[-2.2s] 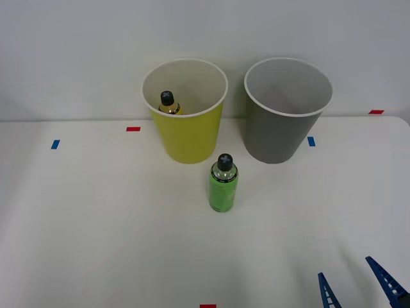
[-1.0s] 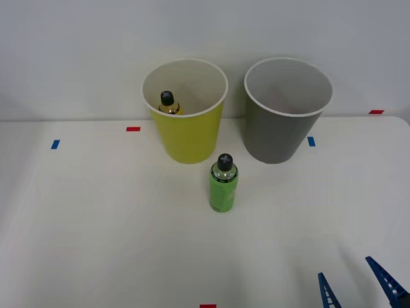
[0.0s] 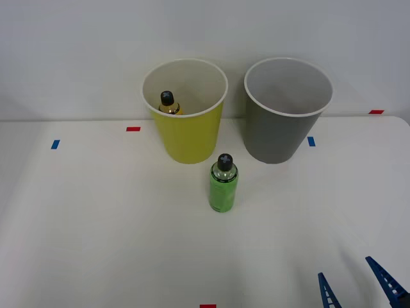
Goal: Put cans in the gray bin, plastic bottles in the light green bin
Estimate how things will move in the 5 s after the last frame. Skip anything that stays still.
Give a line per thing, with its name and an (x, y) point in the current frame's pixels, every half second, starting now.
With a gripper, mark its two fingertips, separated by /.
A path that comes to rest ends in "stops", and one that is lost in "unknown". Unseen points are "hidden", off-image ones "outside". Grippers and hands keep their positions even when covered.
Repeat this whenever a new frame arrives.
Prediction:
robot's right gripper: (324, 278)/(368, 263) (324, 278)/(368, 263) (324, 281)/(367, 262) (298, 277)/(345, 255) (275, 259)/(318, 236) (236, 222)/(275, 201) (220, 199)/(258, 180) (211, 189)/(248, 171) (209, 186)/(247, 169) (208, 186)/(245, 169) (204, 184)/(242, 166)

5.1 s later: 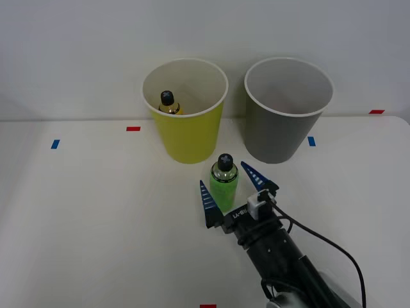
green-label plastic bottle: (224, 184) (224, 184) (228, 184) (239, 193) (247, 162) (253, 110) (240, 64) (211, 40) (200, 34) (200, 31) (194, 61)
robot's right gripper: (204, 183)/(242, 166) (206, 179)/(239, 163) (222, 173)/(228, 170) (232, 183)/(238, 180) (250, 168)/(256, 166) (261, 92)/(267, 92) (233, 32)/(239, 33) (203, 21)/(209, 21) (196, 16)/(202, 17) (196, 14)/(202, 14) (182, 15)/(217, 15)

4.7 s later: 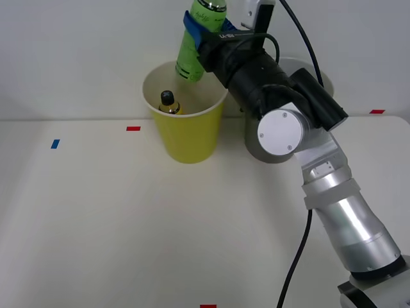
green-label plastic bottle: (201, 31) (188, 87) (187, 110) stops
robot's right gripper: (192, 14)/(208, 14) (178, 15)/(220, 15) (178, 14)/(220, 15) (179, 16)/(221, 15) (190, 32)/(233, 28) (234, 99)/(275, 93) (275, 148)/(323, 139) (312, 212)/(364, 206) (329, 255)/(383, 258) (325, 261)/(375, 263) (316, 286)/(361, 272)

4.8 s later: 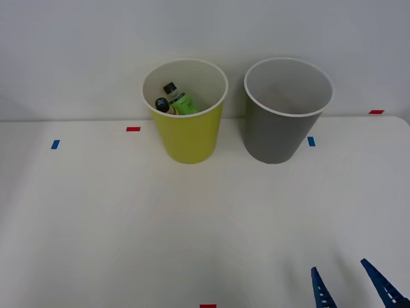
robot's right gripper: (317, 274)/(363, 266) (319, 298)/(362, 281) (327, 303)/(369, 289) (325, 295)/(364, 282) (325, 295)/(365, 282) (321, 297)/(361, 283) (321, 296)/(364, 280) stops

